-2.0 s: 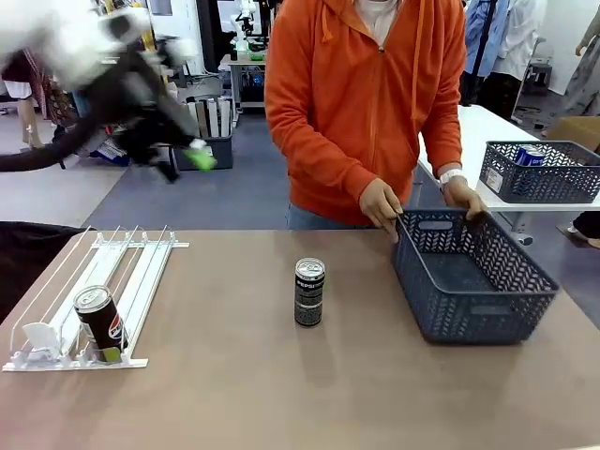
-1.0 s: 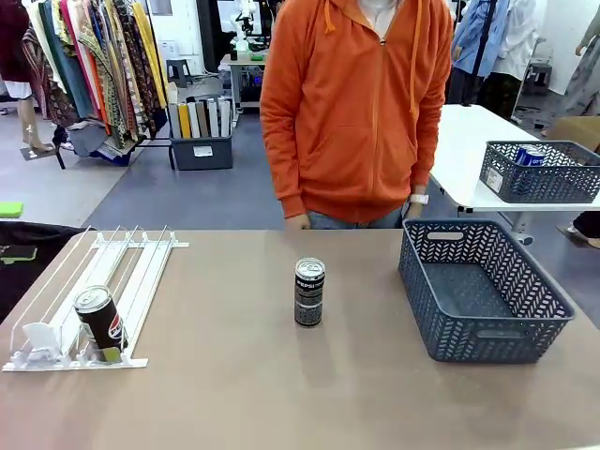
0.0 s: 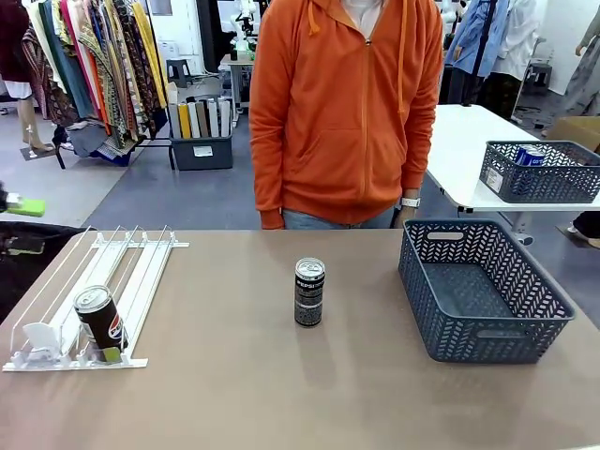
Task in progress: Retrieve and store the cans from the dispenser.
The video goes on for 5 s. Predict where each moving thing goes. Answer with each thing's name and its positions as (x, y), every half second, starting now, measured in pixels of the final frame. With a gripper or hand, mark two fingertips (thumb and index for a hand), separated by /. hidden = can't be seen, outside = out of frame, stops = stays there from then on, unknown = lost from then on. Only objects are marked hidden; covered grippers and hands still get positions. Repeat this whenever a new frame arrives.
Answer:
black Pepsi can: (309, 292) (309, 292) (312, 292) (378, 258) (476, 248) (482, 258) stops
black Pepsi can: (101, 324) (101, 324) (101, 324) (101, 324) (101, 324) (101, 324) (102, 324) (105, 324) (94, 306) (55, 246) (47, 241)
hand on the left: outside (281, 226)/(276, 238) (316, 256)/(316, 271) (387, 232)/(383, 248) (481, 221)/(487, 233) (459, 201)/(461, 218) (316, 202)/(313, 211) (288, 230)/(283, 241) (297, 233)/(291, 245) (291, 232)/(285, 244) (278, 232)/(272, 244)
hand on the right: (395, 226)/(402, 235) (375, 231)/(382, 240) (373, 230)/(380, 239) (377, 226)/(383, 236) (385, 224)/(391, 233) (395, 222)/(400, 232) (403, 224)/(410, 233) (399, 225)/(406, 233) (407, 223)/(412, 232) (404, 224)/(409, 235) (392, 227)/(399, 237)
robot's left gripper: (51, 214)/(45, 244) (115, 248)/(69, 248) (89, 271)/(38, 258) (98, 273)/(49, 262) (116, 305)/(68, 299) (126, 314)/(79, 311) (120, 318)/(81, 316) (116, 319)/(84, 317) (110, 307)/(77, 305) (61, 237)/(23, 232) (56, 239)/(18, 235)

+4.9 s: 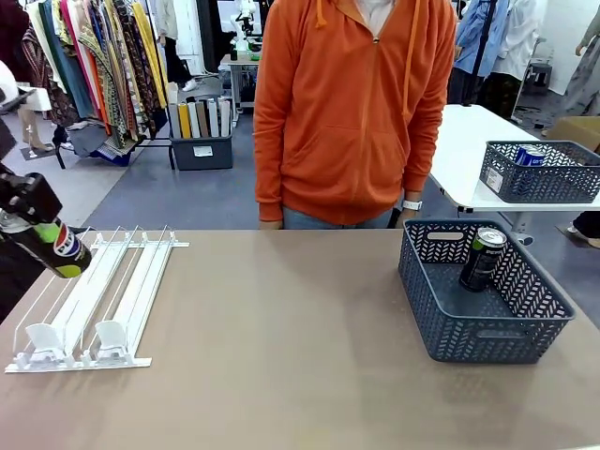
black Pepsi can: (45, 241) (56, 241) (197, 260) (284, 274) (285, 280) (283, 282) (283, 282) (300, 273) (385, 255) (440, 253) (442, 258)
hand on the left: (279, 232)/(274, 244) (272, 233)/(265, 245) outside outside outside outside (297, 203)/(295, 214) (310, 228)/(307, 242) (391, 226)/(398, 238) (437, 220)/(458, 229) (369, 224)/(382, 234)
hand on the right: (397, 226)/(403, 236) (376, 229)/(383, 238) (376, 227)/(383, 237) (376, 226)/(384, 236) (377, 226)/(384, 236) (377, 227)/(384, 237) (378, 226)/(385, 236) (386, 225)/(392, 234) outside outside outside
robot's left gripper: (51, 236)/(13, 232) (71, 237)/(34, 232) (243, 234)/(218, 226) (294, 279)/(272, 268) (292, 280)/(270, 269) (295, 267)/(263, 251) (234, 201)/(193, 190) (110, 194)/(85, 211) (74, 209)/(71, 234) stops

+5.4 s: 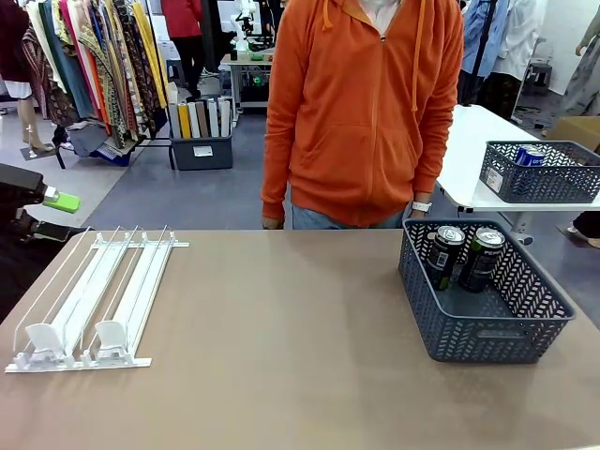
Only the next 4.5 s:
black Pepsi can: (483, 260) (483, 260) (483, 260) (476, 233) (475, 152) (486, 99) (481, 116) (476, 132) stops
black Pepsi can: (442, 258) (442, 258) (442, 258) (444, 232) (464, 156) (491, 105) (489, 121) (486, 137) stops
dark gray plastic basket: (481, 290) (481, 290) (481, 290) (481, 260) (497, 169) (519, 106) (510, 123) (500, 140) stops
hand on the left: (282, 227)/(277, 238) (314, 216)/(308, 225) (366, 217)/(359, 237) (414, 208)/(416, 241) (446, 143)/(459, 161) (475, 110)/(486, 122) (435, 159)/(438, 170) (395, 207)/(390, 218) (334, 223)/(328, 235) (268, 232)/(262, 243)
hand on the right: (410, 222)/(414, 233) (420, 217)/(433, 224) (450, 218)/(469, 224) (470, 200)/(489, 208) (450, 130)/(469, 132) (448, 98)/(465, 96) (423, 143)/(434, 147) (398, 188)/(403, 197) (385, 209)/(390, 219) (374, 225)/(381, 235)

